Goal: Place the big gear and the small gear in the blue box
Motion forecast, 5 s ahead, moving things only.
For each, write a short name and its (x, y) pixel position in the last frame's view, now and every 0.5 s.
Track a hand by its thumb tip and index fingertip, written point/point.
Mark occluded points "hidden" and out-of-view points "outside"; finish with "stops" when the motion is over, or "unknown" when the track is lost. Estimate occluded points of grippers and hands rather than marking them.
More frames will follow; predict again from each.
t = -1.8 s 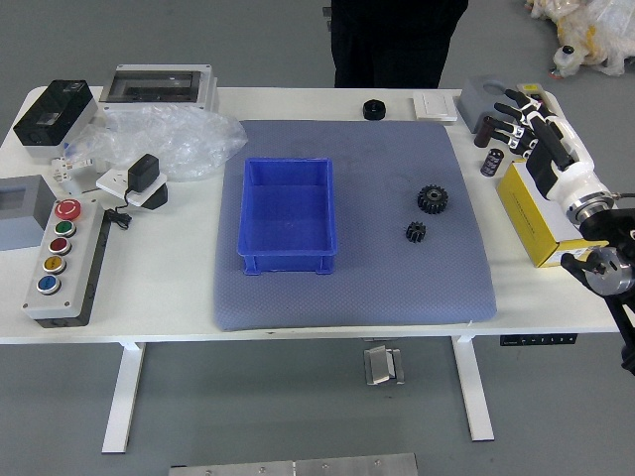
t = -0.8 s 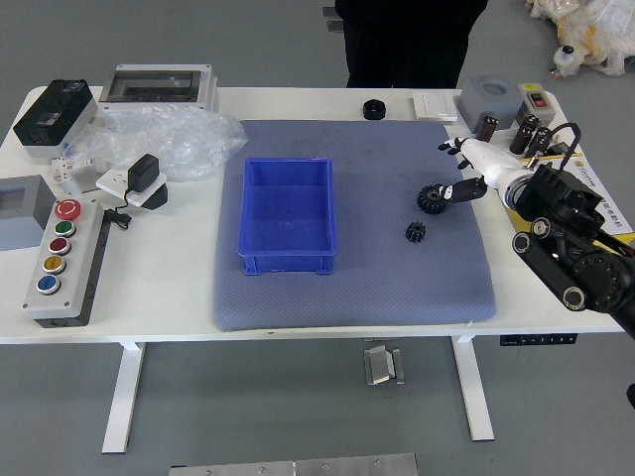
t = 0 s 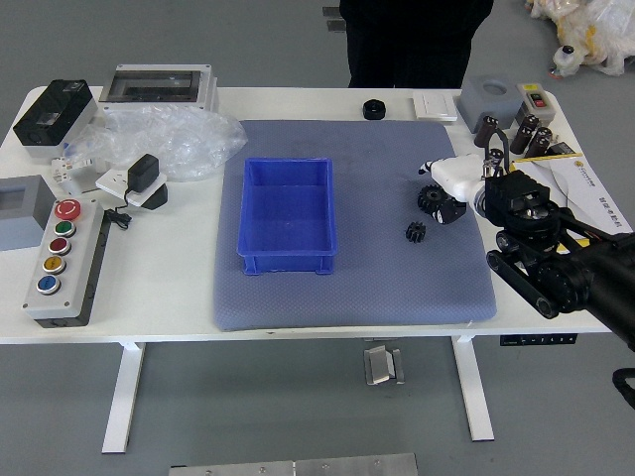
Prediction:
big black gear: (433, 199) (433, 199) (433, 199) (433, 199) (433, 199) (432, 198) (432, 186) (418, 153) (348, 142) (279, 174) (269, 236)
white five-fingered robot hand: (435, 210)/(420, 171) (435, 208)/(419, 169) (436, 210)/(421, 170) (435, 214)/(421, 175) (433, 214)/(422, 183) (429, 211)/(423, 183) (427, 198)/(424, 169) (413, 168)/(412, 134) (346, 161)/(341, 121) (280, 194)/(269, 153) (270, 205)/(267, 140)

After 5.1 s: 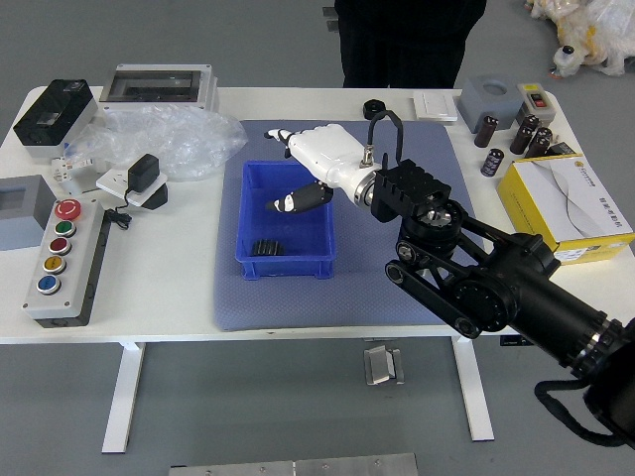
small black gear: hidden (416, 232) (416, 232) (416, 232) (416, 232) (416, 232) (416, 230) (417, 228) (417, 213) (384, 162) (308, 163)
white five-fingered robot hand: (268, 206)/(266, 135) (346, 202)/(350, 145) (382, 226)/(388, 184) (404, 240)/(412, 210) (405, 242)/(410, 215) (404, 243)/(409, 219) (410, 241)/(409, 218) (413, 238)/(408, 217) (414, 224)/(409, 201) (380, 176)/(373, 150) (308, 178)/(297, 151)

